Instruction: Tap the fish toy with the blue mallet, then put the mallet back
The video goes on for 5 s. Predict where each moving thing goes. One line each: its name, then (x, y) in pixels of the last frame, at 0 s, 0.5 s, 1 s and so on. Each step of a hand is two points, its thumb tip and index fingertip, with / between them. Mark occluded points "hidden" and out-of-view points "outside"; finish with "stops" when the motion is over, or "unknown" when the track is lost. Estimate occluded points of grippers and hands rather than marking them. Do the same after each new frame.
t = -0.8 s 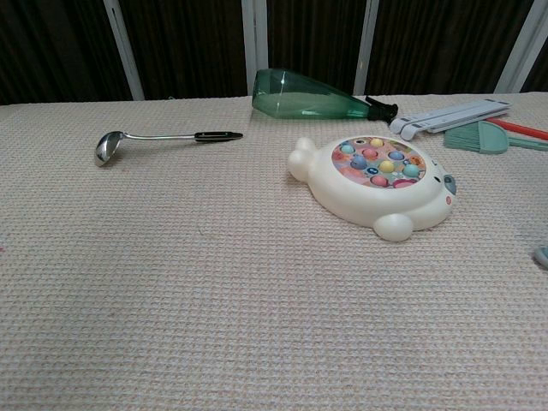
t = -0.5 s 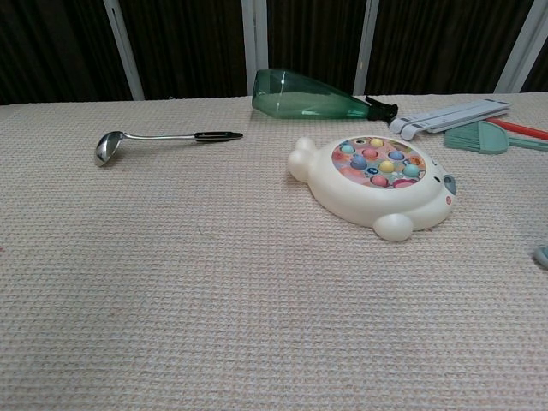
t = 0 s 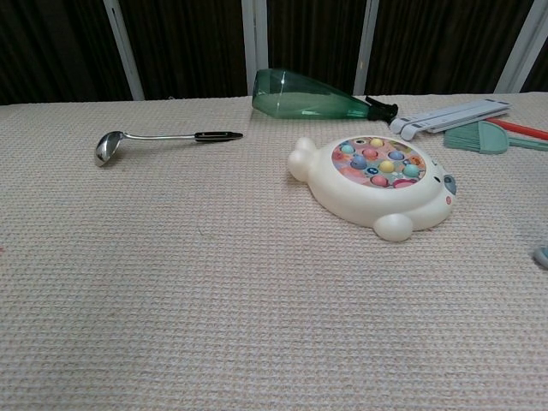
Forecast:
blue toy mallet: (543, 257) (543, 257) (543, 257) (543, 257) (543, 257) (543, 257) (542, 254) (541, 233) (517, 172) (465, 132) (438, 139)
five-fingered robot hand: outside outside outside outside outside outside outside outside (522, 167)/(508, 146) (467, 134)/(452, 118) (444, 141)/(425, 125)

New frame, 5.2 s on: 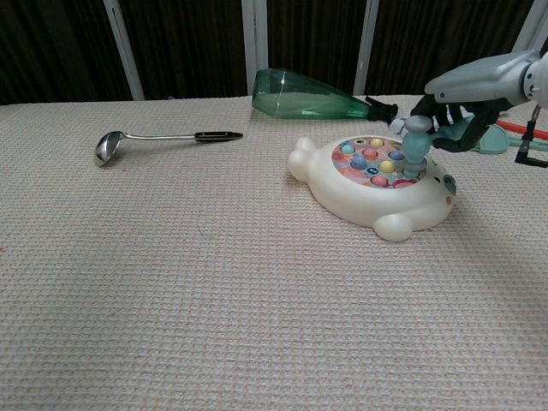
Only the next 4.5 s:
blue toy mallet: (427, 141) (423, 140) (406, 133) (404, 136) (461, 132) (506, 155) (521, 176) (524, 184) (528, 187) (528, 187)
five-fingered robot hand: (434, 143)/(414, 128) (430, 141)/(410, 126) (414, 134)/(393, 120) (413, 137)/(392, 122) (468, 135)/(451, 120) (515, 161)/(503, 143) (533, 183)/(522, 165) (540, 195)/(529, 176) (545, 204)/(524, 176) (546, 188)/(524, 142)

